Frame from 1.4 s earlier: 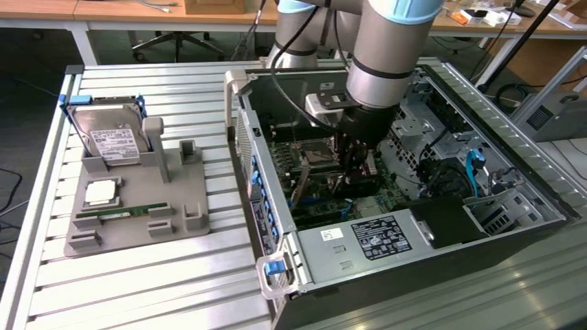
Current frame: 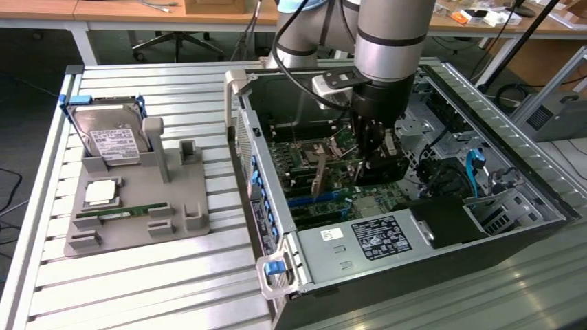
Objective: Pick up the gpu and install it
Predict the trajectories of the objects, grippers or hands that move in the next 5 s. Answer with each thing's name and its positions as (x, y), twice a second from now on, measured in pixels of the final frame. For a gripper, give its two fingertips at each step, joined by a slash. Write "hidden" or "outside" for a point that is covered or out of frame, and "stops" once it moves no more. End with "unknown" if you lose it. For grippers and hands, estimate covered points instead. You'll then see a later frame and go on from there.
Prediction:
black graphics card: (366, 171) (364, 171) (361, 170) (359, 169) (352, 170) (343, 174) (334, 179) (324, 183) (321, 186) stops
gripper: (363, 164)/(367, 172) (362, 162)/(366, 169) (359, 156)/(362, 164) (356, 159)/(359, 167) (350, 161)/(353, 169) (339, 165)/(341, 173) (330, 171)/(333, 179) (318, 176)/(321, 184) (318, 179)/(320, 187) stops

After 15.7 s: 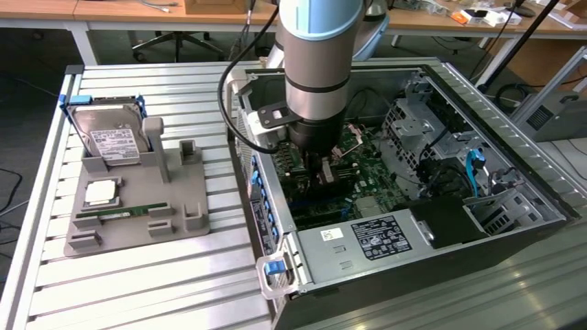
gripper: (311, 181)/(314, 189) (311, 182)/(314, 190) (311, 182)/(315, 190) (311, 182)/(315, 190) (310, 179)/(316, 192) (313, 169)/(319, 183) (315, 166)/(320, 177) (329, 169)/(329, 170) (341, 167)/(341, 168) (351, 166)/(351, 166) (351, 166)/(351, 166)

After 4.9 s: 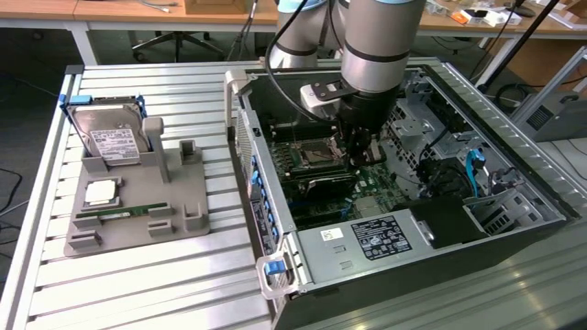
gripper: (351, 166)/(351, 166) (348, 167)/(348, 167) (340, 169)/(340, 169) (332, 171)/(332, 171) (323, 173)/(323, 173) (307, 176)/(307, 176) (301, 179)/(302, 179) (299, 182)/(299, 182) stops

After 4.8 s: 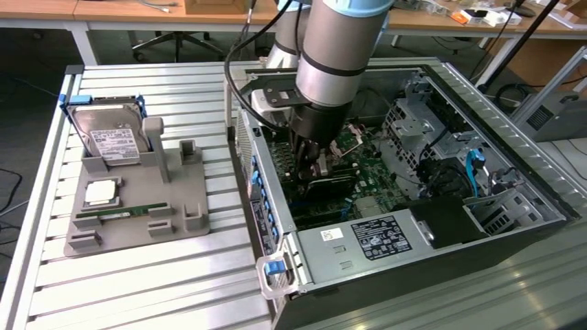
gripper: (297, 183)/(297, 184) (299, 176)/(299, 177) (300, 170)/(300, 170) (297, 165)/(298, 166) (295, 167)/(295, 167) (293, 171)/(293, 171) (290, 176)/(290, 176) stops

